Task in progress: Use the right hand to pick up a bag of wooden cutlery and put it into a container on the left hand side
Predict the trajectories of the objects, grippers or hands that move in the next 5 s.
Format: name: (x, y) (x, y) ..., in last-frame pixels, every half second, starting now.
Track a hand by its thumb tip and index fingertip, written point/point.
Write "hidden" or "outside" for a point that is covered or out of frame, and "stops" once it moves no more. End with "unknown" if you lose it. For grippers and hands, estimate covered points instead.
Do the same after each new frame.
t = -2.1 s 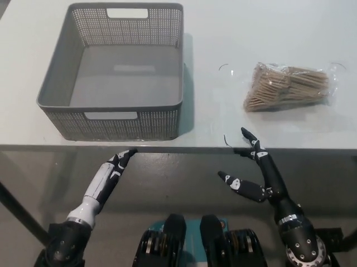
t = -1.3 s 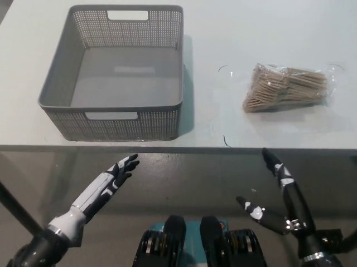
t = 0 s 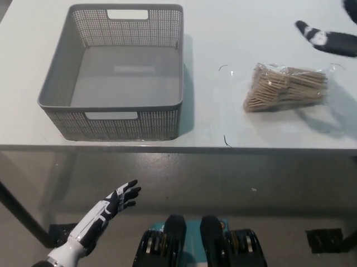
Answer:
clear bag of wooden cutlery: (288, 87) (288, 87) (288, 87) (288, 87) (288, 87) (288, 87) (288, 88) (286, 93) (283, 96) (273, 93) (260, 79)
left hand: (115, 190)/(137, 181) (115, 200)/(137, 190) (114, 200)/(136, 189) (114, 200)/(136, 189) (114, 200)/(136, 189) (114, 197)/(136, 187) (113, 197)/(134, 187) (115, 195)/(136, 185) (115, 190)/(137, 180) (116, 189)/(137, 179) (117, 186)/(137, 177)
right hand: (297, 23)/(326, 0) (283, 40)/(289, 9) (295, 59)/(291, 31) (303, 65)/(295, 43) (312, 54)/(296, 42) (300, 70)/(295, 46) (298, 90)/(292, 67) (298, 101)/(294, 76) (291, 104)/(289, 77) (272, 96)/(274, 71) (261, 81)/(261, 54)

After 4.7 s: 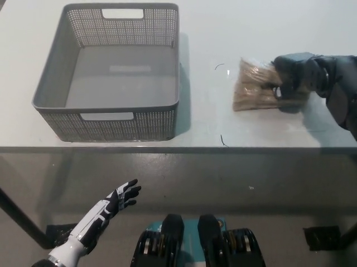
clear bag of wooden cutlery: (270, 86) (254, 74) (262, 38) (256, 8) (192, 3) (145, 11) (120, 37) (124, 67) (129, 93) (126, 98) (126, 98)
left hand: (116, 190)/(137, 180) (117, 184)/(138, 174) (117, 188)/(138, 178) (117, 191)/(138, 181) (117, 196)/(137, 186) (118, 198)/(139, 188) (120, 198)/(142, 189) (122, 197)/(144, 189) (125, 197)/(147, 189) (129, 197)/(151, 190) (130, 199)/(152, 192)
right hand: (267, 87)/(271, 63) (257, 77)/(254, 48) (267, 36)/(266, 22) (265, 2)/(264, 0) (203, 0)/(200, 0) (155, 2)/(153, 0) (129, 35)/(128, 9) (127, 63)/(126, 31) (131, 85)/(134, 49) outside outside

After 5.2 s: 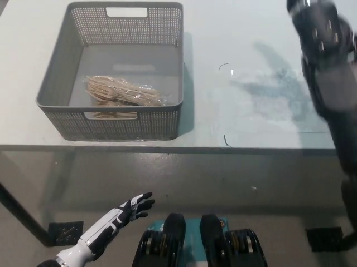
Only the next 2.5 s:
left hand: (130, 200)/(152, 194) (127, 198)/(149, 190) (115, 184)/(136, 172) (98, 185)/(119, 166) (103, 195)/(120, 181) (117, 215)/(132, 202)
right hand: outside (247, 94)/(276, 36) (260, 174)/(288, 122) (225, 207)/(250, 172) (208, 209)/(239, 171) (212, 222)/(239, 186)

